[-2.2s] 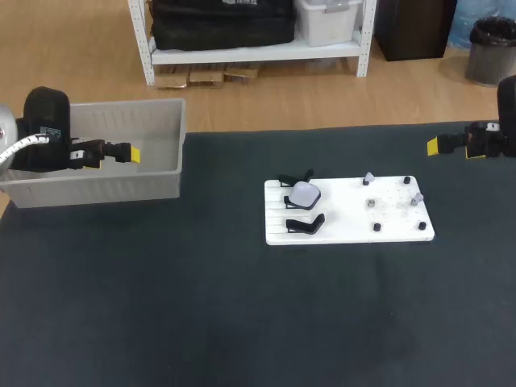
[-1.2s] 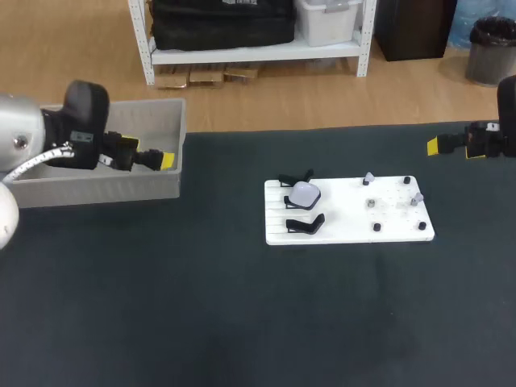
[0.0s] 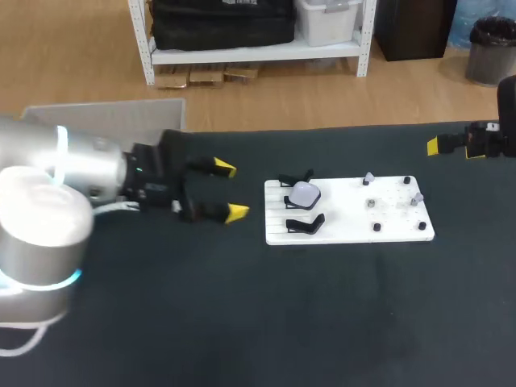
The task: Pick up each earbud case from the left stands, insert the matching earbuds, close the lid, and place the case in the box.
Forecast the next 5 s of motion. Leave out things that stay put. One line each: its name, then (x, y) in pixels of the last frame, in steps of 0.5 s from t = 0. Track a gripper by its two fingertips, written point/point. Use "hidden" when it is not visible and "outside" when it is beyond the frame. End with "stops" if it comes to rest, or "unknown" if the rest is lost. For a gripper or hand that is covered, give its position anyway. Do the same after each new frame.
lavender earbud case: (304, 194) (304, 194) (304, 194) (304, 194) (304, 194) (304, 194) (305, 192) (304, 188) (307, 167) (320, 162) (327, 163)
robot's left gripper: (232, 172)/(243, 209) (257, 175)/(269, 211) (282, 176)/(289, 212) (292, 175)/(298, 208) (297, 178)/(303, 208) (301, 185)/(304, 206) (303, 192)/(305, 203) (303, 190)/(304, 198) (302, 170)/(303, 178) (325, 160)/(327, 170) (327, 166)/(328, 175)
robot's right gripper: (431, 152)/(467, 155) (431, 152)/(467, 155) (431, 152)/(467, 155) (431, 152)/(467, 155) (431, 152)/(467, 155) (431, 152)/(467, 155) (431, 152)/(467, 155) (431, 152)/(467, 155) (393, 167)/(429, 165) (350, 177)/(385, 176) (347, 173)/(381, 173)

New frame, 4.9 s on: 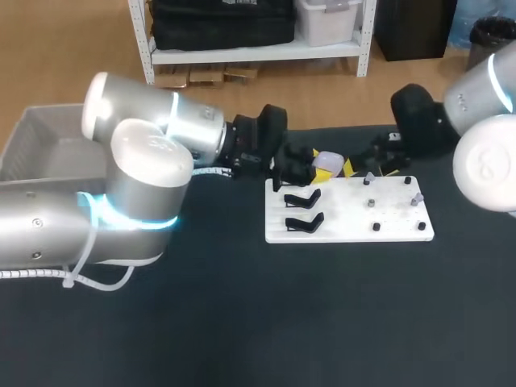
lavender earbud case: (328, 164) (322, 157) (323, 160) (325, 161) (327, 149) (330, 130) (337, 124) stops
robot's left gripper: (328, 166)/(329, 175) (321, 157)/(323, 167) (324, 161)/(325, 170) (325, 164)/(326, 174) (323, 148)/(325, 156) (333, 134)/(335, 143) (340, 127)/(342, 136) stops
robot's right gripper: (348, 175)/(382, 174) (341, 171)/(376, 170) (337, 170)/(372, 169) (341, 165)/(376, 165) (373, 159)/(411, 155) (401, 180)/(444, 172) (398, 183)/(443, 173) (401, 206)/(444, 195) (401, 209)/(442, 196) (413, 208)/(432, 201) (413, 207)/(431, 201)

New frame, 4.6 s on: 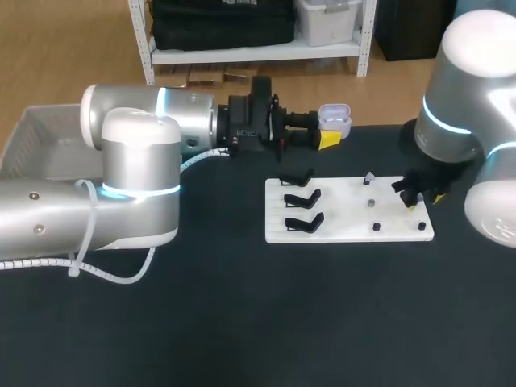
lavender earbud: (418, 198) (418, 198) (419, 198) (423, 183) (418, 162) (410, 145) (374, 124) (350, 109) (341, 111) stops
robot's right gripper: (413, 208)/(431, 201) (413, 206)/(430, 200) (416, 204)/(424, 202) (420, 190)/(428, 188) (413, 163)/(422, 160) (407, 153)/(417, 151) (373, 127)/(383, 128) (349, 110)/(358, 111) (339, 114)/(349, 115) stops

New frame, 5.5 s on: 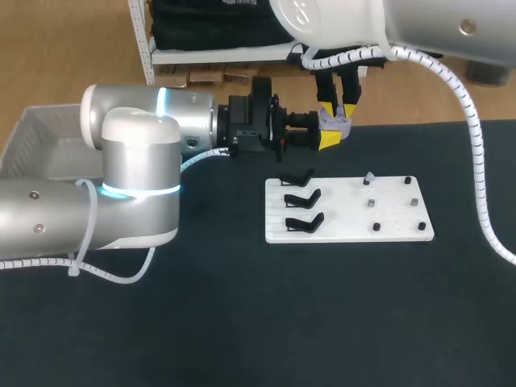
robot's right gripper: (340, 117)/(349, 118) (339, 121)/(349, 122) (339, 124)/(348, 125) (333, 122)/(351, 124) (334, 119)/(353, 121) (339, 123)/(359, 125) (333, 113)/(355, 116) (344, 108)/(396, 106) (381, 131)/(434, 132) (381, 167)/(430, 179) (360, 174)/(405, 189)

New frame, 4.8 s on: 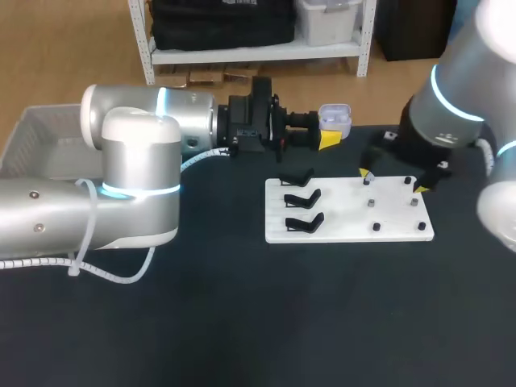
lavender earbud: (369, 177) (369, 177) (369, 177) (369, 177) (369, 177) (369, 177) (369, 177) (370, 177) (370, 178) (373, 167) (395, 164)
robot's right gripper: (368, 176)/(415, 190) (354, 173)/(390, 187) (358, 180)/(379, 190) (359, 181)/(378, 190) (361, 179)/(379, 188) (361, 182)/(374, 189) (361, 181)/(374, 188) (363, 180)/(376, 186) (366, 182)/(373, 186) (369, 171)/(376, 175) (391, 168)/(399, 172)

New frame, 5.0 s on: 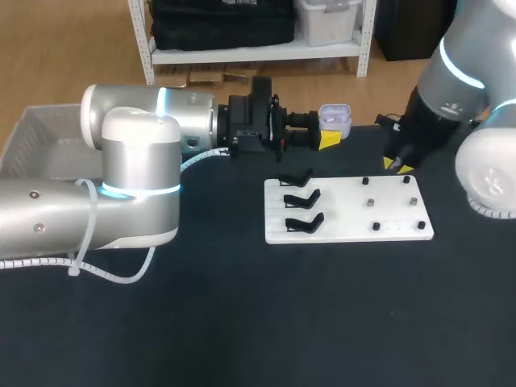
lavender earbud: (395, 164) (385, 131) (371, 104) (345, 102) (332, 107) (331, 113) (333, 117) (332, 118) stops
robot's right gripper: (391, 168)/(399, 172) (390, 144)/(399, 144) (363, 105)/(372, 103) (336, 102)/(345, 100) (325, 109)/(334, 106) (327, 117)/(336, 115) (329, 119)/(337, 117) (329, 120)/(337, 118) (328, 122)/(336, 120) (324, 122)/(336, 118) (323, 121)/(337, 117)

